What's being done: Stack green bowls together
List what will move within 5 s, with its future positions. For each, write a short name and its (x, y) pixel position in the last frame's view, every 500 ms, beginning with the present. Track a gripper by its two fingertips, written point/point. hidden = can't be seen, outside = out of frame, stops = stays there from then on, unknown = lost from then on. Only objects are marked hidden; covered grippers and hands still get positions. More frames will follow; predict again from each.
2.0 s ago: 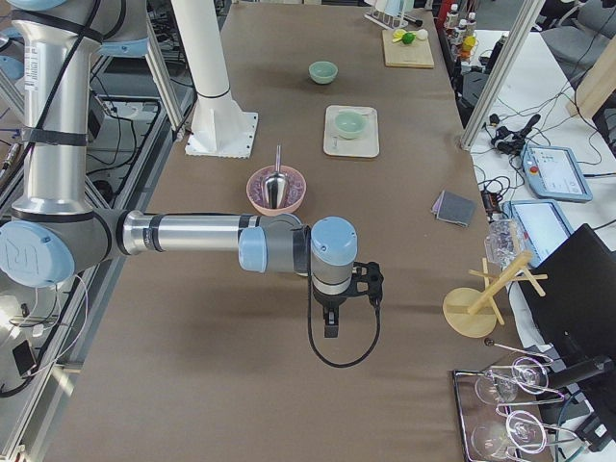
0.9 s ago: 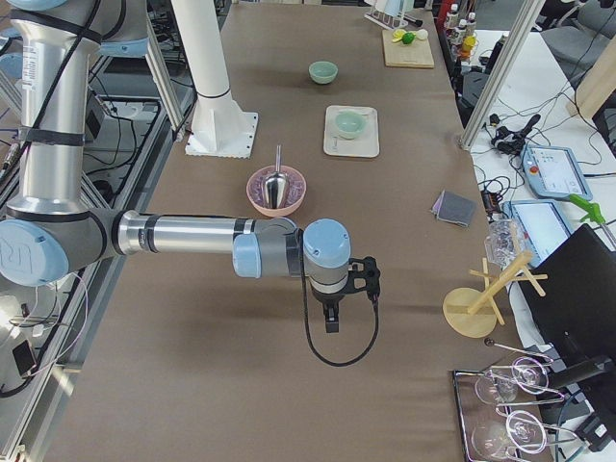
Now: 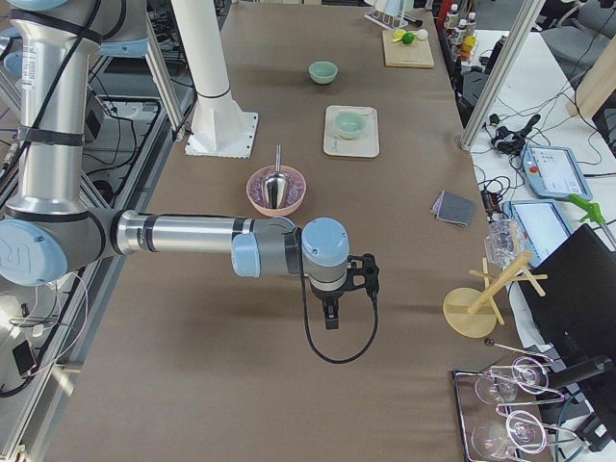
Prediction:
green bowl: hidden (307, 261) (307, 261) (307, 261) (307, 261) (307, 261) (307, 261) hidden hidden hidden (354, 126)
robot's left gripper: outside outside outside (331, 4)/(331, 8) (332, 13)/(332, 18) (333, 15)/(333, 21) (333, 17)/(334, 23) (335, 27)/(335, 34) (332, 42)/(330, 48) (326, 56)/(324, 62) (326, 62)/(324, 68)
robot's right gripper: (329, 286)/(332, 320) (331, 271)/(338, 303) (331, 257)/(337, 286) (326, 254)/(331, 278) (320, 261)/(325, 282) (315, 266)/(321, 286) (316, 276)/(316, 277) (326, 259)/(327, 261) (360, 215)/(360, 216) (366, 171)/(366, 172) (365, 145)/(366, 146)

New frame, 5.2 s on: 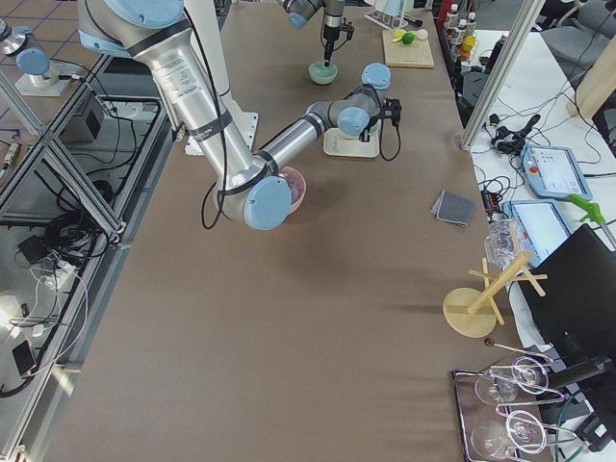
green bowl: (323, 72) (326, 72) (328, 72) (331, 71) (339, 73) (348, 74) (349, 86) (351, 99) (351, 110) (351, 115) (351, 116)
robot's left gripper: (326, 64)/(325, 68) (325, 67)/(325, 67) (327, 69)/(327, 69) (331, 66)/(331, 66) (336, 64)/(336, 65) (345, 67)/(345, 67) (348, 85)/(348, 86) (347, 97)/(347, 97) (349, 101)/(349, 102) (350, 103)/(351, 106) (354, 94)/(356, 99)
robot's right gripper: (362, 139)/(362, 140) (356, 126)/(356, 127) (354, 121)/(354, 122) (351, 122)/(351, 123) (353, 123)/(353, 127) (363, 120)/(362, 139) (374, 143)/(374, 166) (376, 160)/(378, 184) (377, 165)/(379, 189) (377, 166)/(379, 190) (380, 168)/(383, 193)

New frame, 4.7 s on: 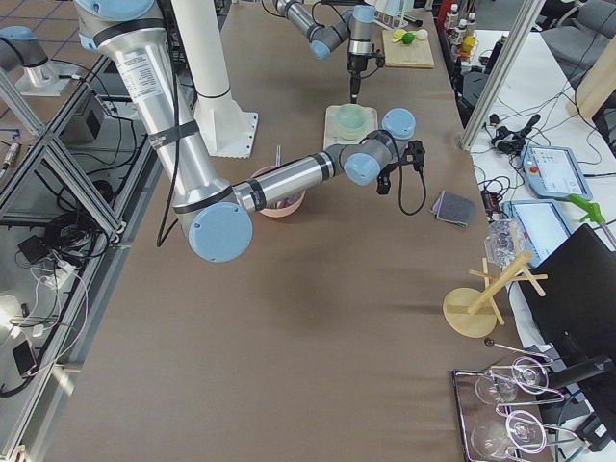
robot's left gripper: (351, 102)/(351, 106) (358, 86)/(360, 91) (365, 47)/(362, 55) (353, 10)/(348, 19) outside/(336, 4) outside outside outside outside stops
robot's right gripper: (377, 167)/(380, 191) (382, 174)/(385, 199) (392, 213)/(400, 238) (393, 264)/(403, 292) (380, 296)/(389, 329) (381, 299)/(390, 332) (385, 295)/(394, 329) (385, 294)/(393, 327) (384, 293)/(392, 326) (382, 291)/(390, 324) (379, 293)/(386, 326)

